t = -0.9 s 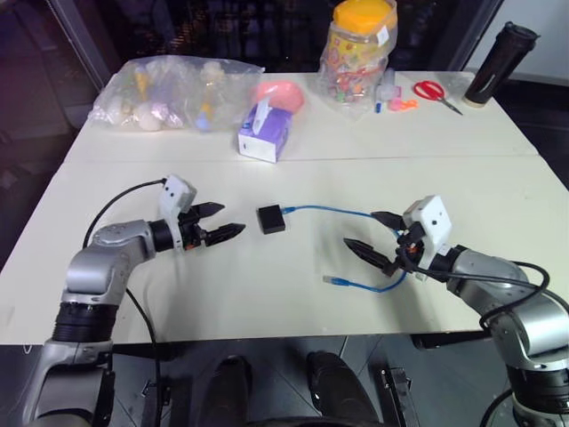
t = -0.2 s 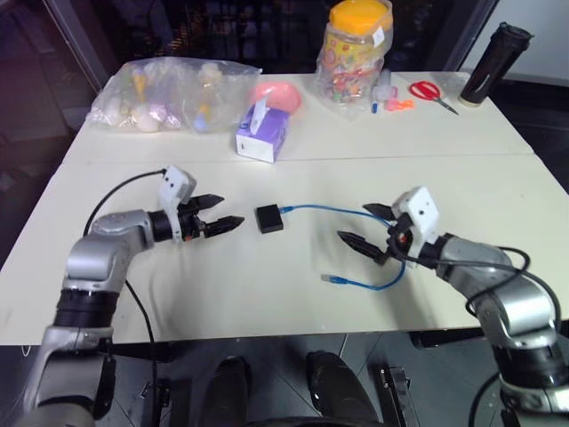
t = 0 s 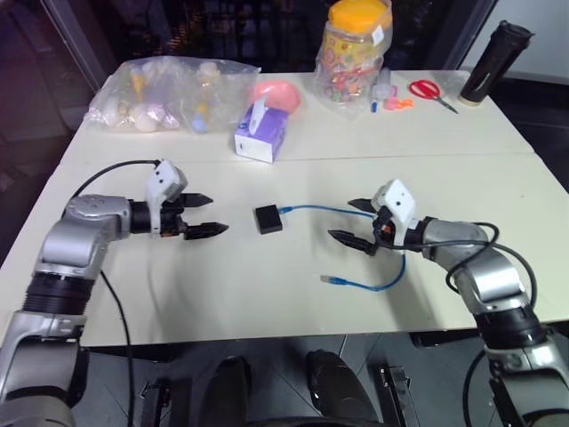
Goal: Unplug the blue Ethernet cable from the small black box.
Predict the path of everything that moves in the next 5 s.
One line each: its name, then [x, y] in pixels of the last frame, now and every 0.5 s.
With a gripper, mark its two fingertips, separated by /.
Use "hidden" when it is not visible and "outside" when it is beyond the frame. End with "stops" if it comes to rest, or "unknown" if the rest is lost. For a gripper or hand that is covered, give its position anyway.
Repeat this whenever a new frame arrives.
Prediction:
small black box: [271, 219] [264, 220] [279, 185] [280, 134] [288, 134] [284, 144] [282, 150] [293, 148] [302, 152] [303, 159] [280, 147]
blue Ethernet cable: [360, 246] [356, 246] [364, 231] [362, 203] [366, 200] [364, 203] [362, 206] [371, 202] [386, 208] [394, 221] [411, 232]
left gripper: [214, 200]/[229, 227] [219, 210]/[234, 237] [221, 191]/[239, 213] [266, 148]/[282, 162] [276, 148]/[281, 163] [285, 143]/[287, 152] [288, 143]/[289, 150] [299, 141]/[302, 145] [308, 146]/[312, 149] [308, 153]/[313, 156] [286, 142]/[290, 144]
right gripper: [348, 202]/[327, 231] [294, 199]/[285, 226] [297, 173]/[295, 183] [303, 122]/[302, 132] [311, 121]/[311, 132] [307, 131]/[307, 141] [325, 129]/[311, 160] [330, 146]/[309, 166] [328, 152]/[313, 153] [328, 145]/[320, 145] [373, 139]/[368, 140]

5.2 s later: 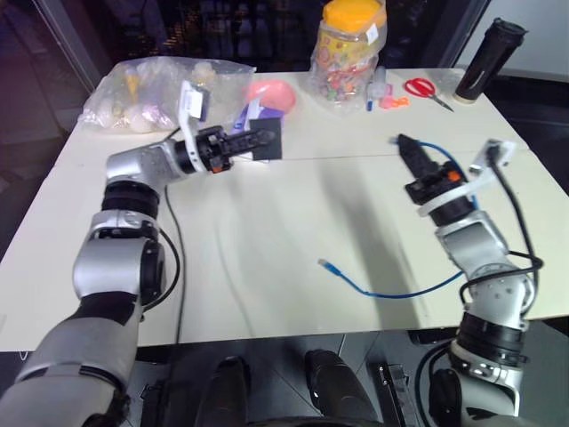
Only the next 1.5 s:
small black box: [266, 139] [306, 158] [313, 181] [309, 197]
blue Ethernet cable: [421, 235] [425, 251] [417, 251] [417, 251]
left gripper: [271, 133]/[276, 135] [309, 154]/[313, 160] [316, 176]/[321, 183] [303, 181]/[326, 204]
right gripper: [403, 135]/[398, 137] [410, 179]/[405, 181] [383, 211]/[354, 209] [396, 204]/[365, 200]

